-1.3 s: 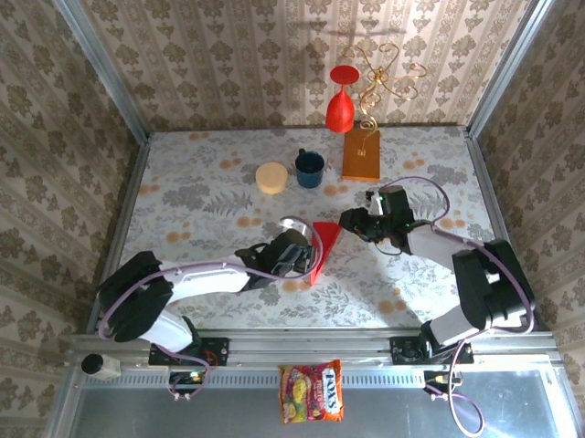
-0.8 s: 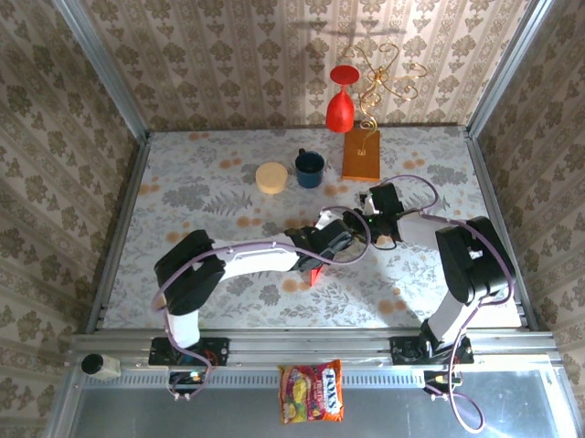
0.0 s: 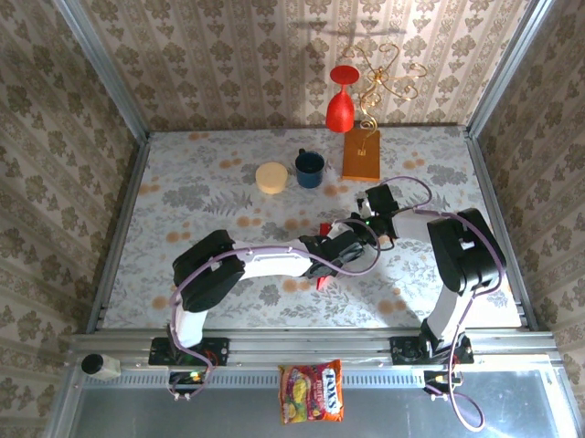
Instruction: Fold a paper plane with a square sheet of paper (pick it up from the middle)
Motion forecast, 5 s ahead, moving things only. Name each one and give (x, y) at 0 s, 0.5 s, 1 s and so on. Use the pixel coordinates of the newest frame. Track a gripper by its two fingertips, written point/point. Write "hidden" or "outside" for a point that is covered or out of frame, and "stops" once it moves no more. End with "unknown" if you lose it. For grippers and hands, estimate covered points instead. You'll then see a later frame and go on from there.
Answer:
red folded paper: (329, 250) (329, 251) (329, 251) (329, 251) (331, 252) (333, 252) (336, 253) (344, 255) stops
robot's left gripper: (321, 247)/(334, 255) (311, 249)/(326, 257) (308, 254)/(323, 261) (310, 260)/(323, 267) (315, 261)/(329, 270) (306, 245)/(327, 252) (290, 238)/(314, 242) (312, 244)/(334, 249) (328, 240)/(347, 243) (332, 246)/(344, 248) (346, 247)/(346, 247)
robot's right gripper: (340, 236)/(344, 238) (342, 237)/(344, 238) (342, 237)/(344, 238) (342, 237)/(344, 238) (340, 236)/(344, 238) (334, 233)/(346, 239) (342, 254)/(352, 258) (351, 259)/(352, 260) stops

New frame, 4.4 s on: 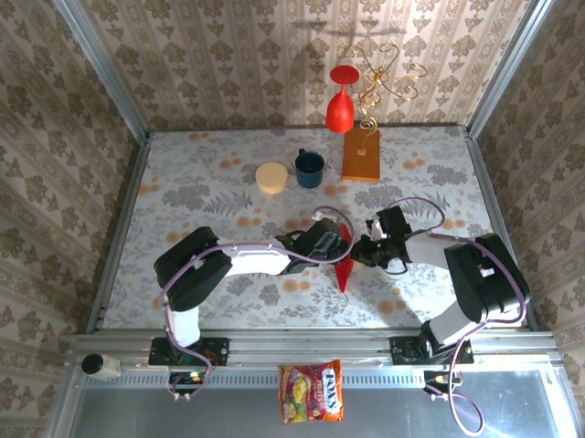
red folded paper: (344, 255) (341, 255) (326, 256) (312, 256) (304, 255) stops
robot's left gripper: (332, 245)/(344, 247) (343, 247)/(347, 247) (326, 239)/(326, 239) (305, 245)/(310, 246) (294, 246)/(310, 249) (291, 242)/(319, 246) (290, 253)/(320, 264) (266, 240)/(299, 246) (170, 204)/(204, 193) (161, 220)/(194, 214) (169, 208)/(201, 204)
robot's right gripper: (350, 259)/(352, 260) (350, 259)/(352, 260) (348, 251)/(359, 256) (352, 250)/(364, 256) (354, 252)/(366, 257) (354, 253)/(366, 259) (354, 254)/(367, 260) (360, 247)/(386, 258) (404, 211)/(436, 223) (397, 208)/(429, 211) (396, 202)/(428, 205)

